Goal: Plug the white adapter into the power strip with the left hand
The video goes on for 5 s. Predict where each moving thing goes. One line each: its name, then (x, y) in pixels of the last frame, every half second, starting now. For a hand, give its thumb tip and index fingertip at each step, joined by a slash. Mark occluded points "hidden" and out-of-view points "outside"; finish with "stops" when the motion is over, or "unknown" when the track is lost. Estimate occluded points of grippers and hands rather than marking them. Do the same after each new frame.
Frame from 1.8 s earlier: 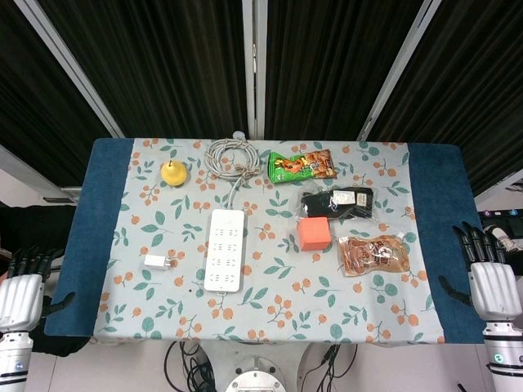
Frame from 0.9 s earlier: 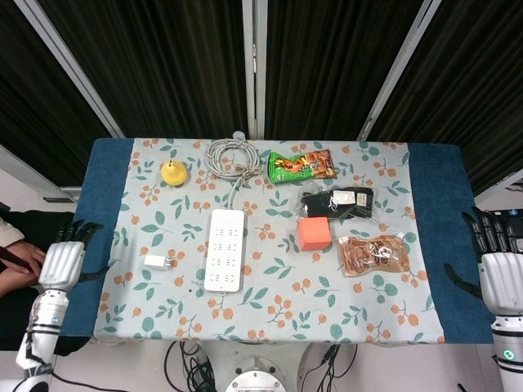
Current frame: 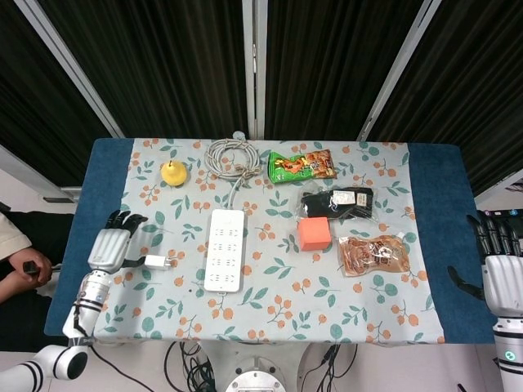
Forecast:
white adapter: (156, 261) (168, 263) (181, 267) (181, 267) (181, 267) (182, 267) (183, 263) (185, 253) (198, 229) (216, 227) (216, 227)
left robot hand: (145, 258)/(147, 219) (157, 259)/(162, 219) (168, 265)/(177, 225) (171, 281)/(179, 245) (182, 283)/(190, 256) (184, 278)/(190, 258) (185, 272)/(189, 254) (187, 262)/(190, 245) (199, 237)/(202, 220) (221, 235)/(224, 218) (220, 235)/(223, 218)
right robot hand: (449, 267)/(467, 216) (454, 268)/(472, 217) (458, 269)/(479, 219) stops
human hand on the right: (29, 278)/(42, 281) (29, 280)/(40, 282) (30, 279)/(43, 280) (31, 280)/(41, 281) (35, 278)/(45, 278) (34, 280)/(45, 283) (34, 281)/(46, 282) (35, 282)/(47, 280) (40, 278)/(52, 276) stops

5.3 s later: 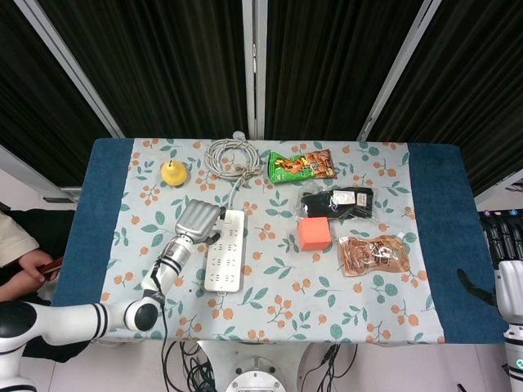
left robot hand: (219, 234)/(222, 218) (220, 235)/(223, 220) (221, 235)/(225, 219) (222, 236)/(225, 220) (221, 237)/(224, 220) (220, 239)/(224, 223) (218, 239)/(231, 213) (221, 237)/(232, 219) (225, 232)/(230, 228) (225, 227)/(225, 230) (226, 225)/(219, 236)
right robot hand: (458, 270)/(480, 220) (459, 270)/(480, 220) (461, 271)/(481, 221) (462, 272)/(482, 222) (463, 273)/(483, 223) (464, 272)/(488, 227) (466, 273)/(489, 230) stops

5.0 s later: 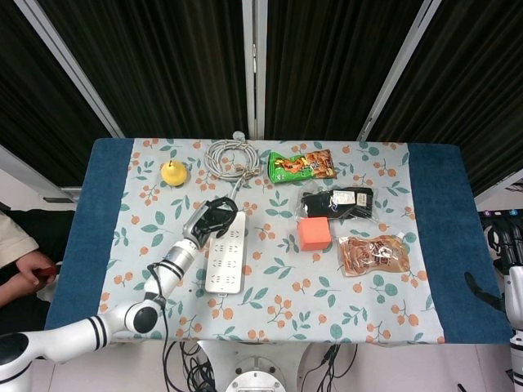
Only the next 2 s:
left robot hand: (226, 225)/(219, 236) (228, 227)/(221, 238) (232, 231)/(225, 241) (218, 224)/(219, 228) (179, 214)/(176, 186)
right robot hand: (467, 274)/(490, 233) (468, 274)/(490, 233) (469, 274)/(492, 234) (470, 274)/(492, 234) (458, 275)/(474, 225)
human hand on the right: (37, 283)/(51, 279) (38, 282)/(51, 279) (38, 282)/(51, 279) (36, 276)/(48, 273) (29, 273)/(38, 271)

